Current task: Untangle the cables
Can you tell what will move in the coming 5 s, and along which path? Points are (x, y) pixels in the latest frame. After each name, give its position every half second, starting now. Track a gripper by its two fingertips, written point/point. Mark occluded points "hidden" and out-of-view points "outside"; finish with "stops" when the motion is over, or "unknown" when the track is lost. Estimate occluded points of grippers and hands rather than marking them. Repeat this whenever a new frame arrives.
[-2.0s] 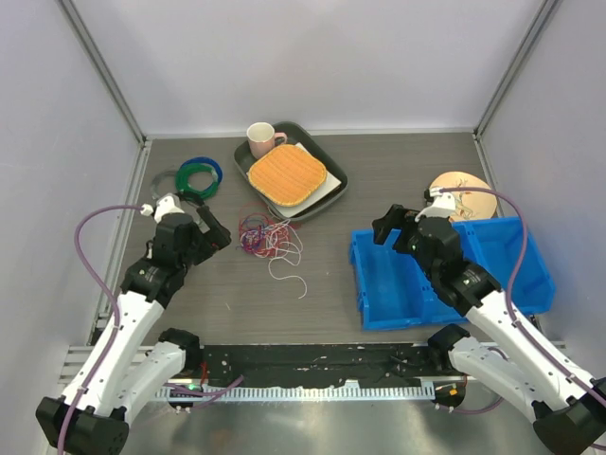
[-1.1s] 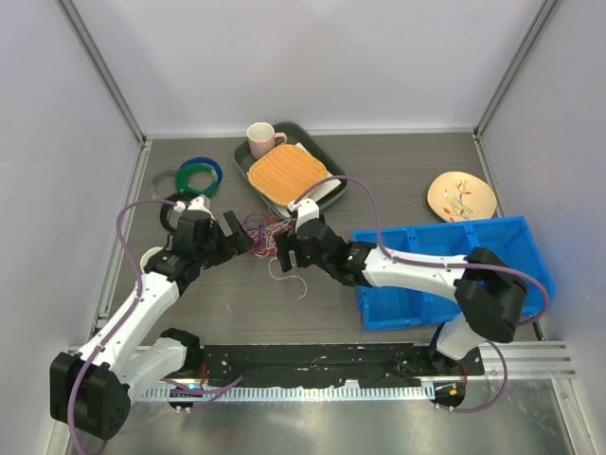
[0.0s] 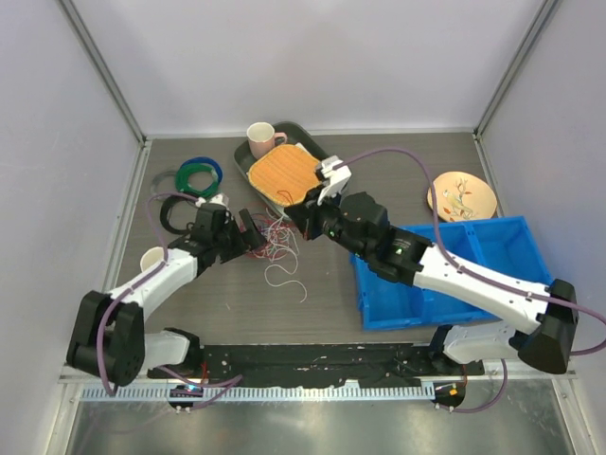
thin red cable: (276, 226) (289, 214) (318, 210) (340, 217) (330, 213) (336, 209) (334, 191) (298, 173) (284, 187) (279, 214) (277, 227)
thin white cable: (281, 246) (281, 246) (237, 250) (231, 258) (237, 257) (237, 254) (243, 255) (275, 259) (283, 260) stops
thin white cable: (279, 239) (280, 237) (231, 241) (229, 253) (235, 249) (235, 245) (242, 246) (277, 253) (287, 255) stops
thin white cable: (284, 264) (284, 264) (252, 265) (239, 266) (246, 268) (246, 268) (250, 269) (278, 271) (285, 271) stops
thin red cable: (267, 238) (269, 238) (217, 235) (216, 246) hidden (225, 239) (236, 241) (267, 245) (276, 246) stops
thin dark blue cable: (258, 233) (259, 230) hidden hidden hidden (220, 241) (226, 242) (247, 248) (253, 250) stops
robot's left gripper: (242, 252)/(266, 241) (261, 249)/(262, 249) (202, 237)/(202, 236) (197, 255)/(216, 243) (264, 245)/(293, 257) (266, 246)/(294, 261) (273, 219)/(273, 219) (258, 136)/(258, 136) (284, 169)/(285, 169) (286, 205)/(286, 205) (286, 212)/(286, 212)
robot's right gripper: (287, 209)/(287, 209) (319, 190)/(319, 190) (418, 172)/(418, 172) (438, 172)/(438, 172) (393, 173)/(393, 173) (408, 176)/(408, 176) (395, 176)/(395, 176) (347, 187)/(347, 187) (305, 205)/(305, 205) (290, 226)/(291, 225) (280, 244)/(286, 237)

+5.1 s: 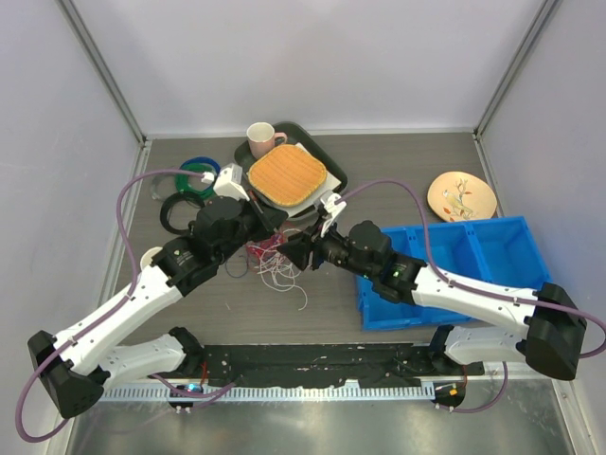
thin red cable: (276, 229) (276, 229) (275, 231) (288, 217) (375, 147) (491, 145) hidden hidden hidden (496, 256) (496, 256)
robot's left gripper: (286, 213)/(286, 213) (288, 215)/(288, 215) (291, 217)/(292, 217) (281, 220)/(294, 216) (254, 234)/(279, 229) (252, 241)/(282, 234) (248, 247)/(279, 240) (240, 249)/(272, 241) (240, 253)/(273, 245) (237, 254)/(266, 242) (251, 257)/(271, 250)
robot's right gripper: (279, 248)/(288, 238) (270, 252)/(289, 235) (256, 238)/(274, 223) (270, 218)/(270, 218) (378, 137)/(378, 137) (495, 163)/(495, 163) (525, 208)/(525, 208) (516, 215)/(528, 231) (466, 190)/(495, 211) (302, 246)/(320, 224) (296, 257)/(300, 254)

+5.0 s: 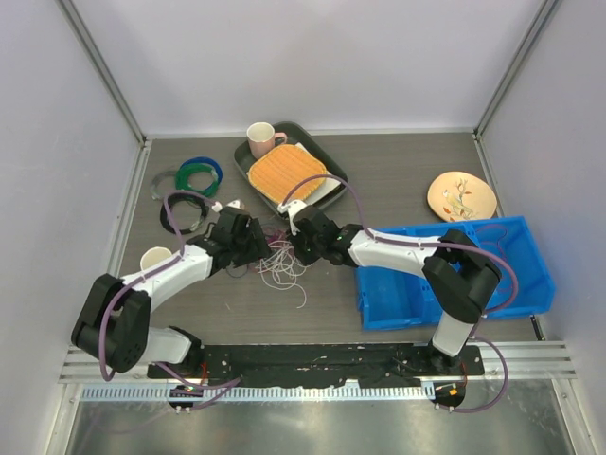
thin white cable: (282, 260) (283, 239) (291, 222) (275, 233) (252, 238) (237, 233) (230, 232) (240, 216) (290, 166) (374, 145) (419, 196)
thin white cable: (286, 256) (302, 231) (334, 207) (323, 221) (308, 245) (303, 264) (301, 266) (301, 262) (302, 257) stops
thin white cable: (285, 271) (291, 255) (304, 247) (312, 247) (308, 262) (304, 279) (303, 281) (305, 280) (307, 274) stops
thin red cable: (280, 244) (275, 239) (283, 241) (291, 243) (293, 246) (296, 250) (298, 250) (297, 247) stops
thin dark blue cable: (253, 250) (256, 245) (267, 245) (275, 249) (274, 251) (275, 251) hidden (273, 249) stops
robot's left gripper: (253, 258)/(270, 251) (232, 246)/(233, 245) (223, 243)/(223, 243) (209, 247)/(209, 247) (192, 185)/(192, 184) (204, 180)/(205, 180) (200, 177)/(200, 177) (198, 182)/(198, 181) (221, 239)/(243, 224) (237, 244)/(258, 231) (258, 260)/(282, 249)
robot's right gripper: (297, 255)/(298, 254) (327, 197)/(327, 197) (395, 169)/(395, 169) (356, 171)/(357, 170) (292, 228)/(303, 201) (243, 257)/(250, 231) (240, 287)/(245, 265) (240, 257)/(240, 257) (279, 142)/(279, 142) (376, 67)/(376, 67) (446, 133)/(446, 133)

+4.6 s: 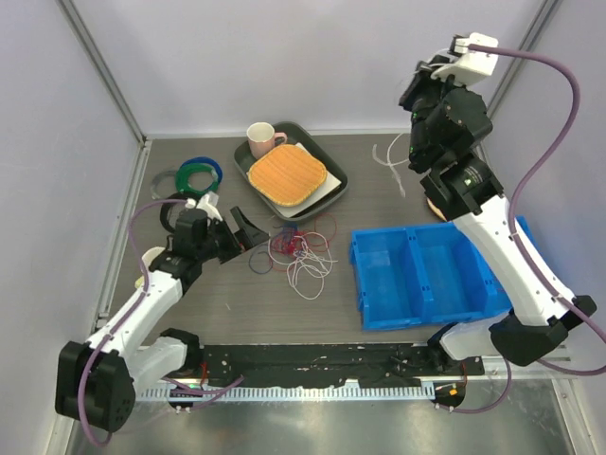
thin white cable: (400, 152) (427, 213) (441, 260) (435, 278) (425, 269) (438, 276) (439, 275) (437, 267) (435, 259) (437, 262) (439, 266)
robot's left gripper: (246, 248)/(268, 235) (262, 261)/(285, 250) (269, 262)/(293, 253) (270, 261)/(294, 251) (274, 260)/(299, 250) (273, 258)/(298, 248) (284, 237)/(309, 230) (353, 219)/(372, 239) (396, 214)/(406, 232) (399, 219)/(408, 237) (388, 217)/(401, 234)
robot's right gripper: (419, 65)/(419, 65) (461, 156)/(461, 156) (474, 198)/(474, 198) (454, 233)/(458, 236) (437, 233)/(466, 251) (456, 232)/(484, 251) (432, 238)/(461, 258) (423, 244)/(452, 265) (432, 232)/(467, 247) (471, 236)/(507, 235) (473, 227)/(513, 222)

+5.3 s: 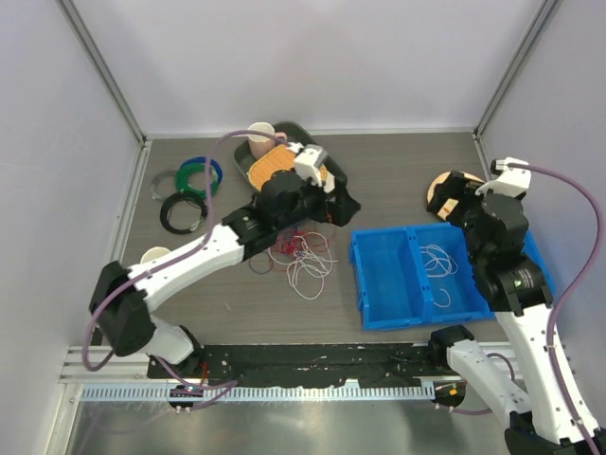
thin white cable: (302, 256) (302, 256) (302, 256) (300, 257) (298, 254) (302, 201) (375, 179) (429, 198) (433, 215) hidden hidden
thin red cable: (300, 243) (299, 244) (296, 245) (295, 246) (301, 246) (311, 252) stops
thin dark blue cable: (276, 247) (276, 247) (276, 247) (276, 247) (281, 248) (288, 253) stops
robot's left gripper: (330, 196)/(359, 204) (228, 264)/(258, 250) (230, 263)/(259, 249) (230, 262)/(259, 248) (260, 246)/(286, 243) (280, 240)/(303, 244) (284, 244)/(308, 248) (276, 249)/(302, 250) stops
robot's right gripper: (435, 186)/(474, 196) (299, 246)/(328, 232) (310, 251)/(329, 243) (321, 258)/(324, 257) (309, 232)/(309, 232) (321, 190)/(321, 190) (401, 155)/(401, 155) (462, 180)/(462, 180) (469, 184)/(469, 184) (476, 189)/(476, 189) (470, 230)/(470, 230)

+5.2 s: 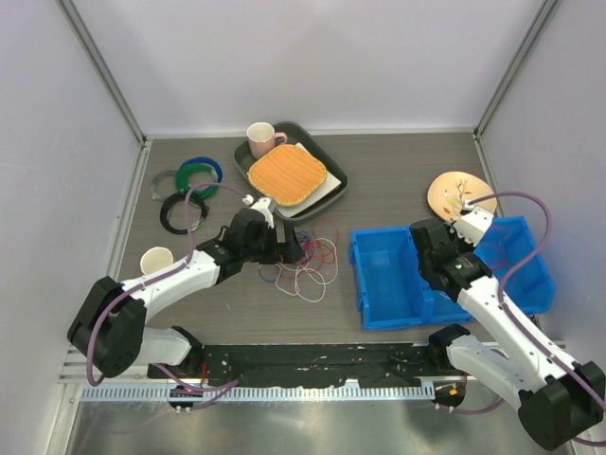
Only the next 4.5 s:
thin white cable: (309, 275) (309, 275) (308, 273) (302, 267) (274, 220) (303, 180) (342, 160) (452, 153) (503, 190) (461, 234)
thin red cable: (312, 251) (312, 251) (312, 251) (312, 251) (300, 263) (292, 283) (291, 288) (291, 288) (288, 288) (286, 287)
thin dark blue cable: (288, 253) (288, 253) (288, 253) (288, 253) (283, 260) (288, 271) (290, 275) (290, 274) (285, 271) (280, 269)
robot's left gripper: (276, 253)/(304, 253) (271, 255)/(300, 254) (235, 260)/(262, 246) (233, 258)/(260, 244) (243, 261)/(268, 249) (260, 257)/(282, 247) (273, 264)/(297, 257) (282, 265)/(283, 265) (272, 261)/(272, 261) (268, 259)/(268, 259)
robot's right gripper: (456, 246)/(461, 249) (383, 229)/(408, 231) (290, 295)/(310, 274) (294, 285)/(294, 285) (264, 229)/(264, 229) (301, 161)/(301, 161) (342, 122)/(342, 122) (446, 118)/(446, 118) (513, 148)/(513, 148) (464, 159)/(464, 159)

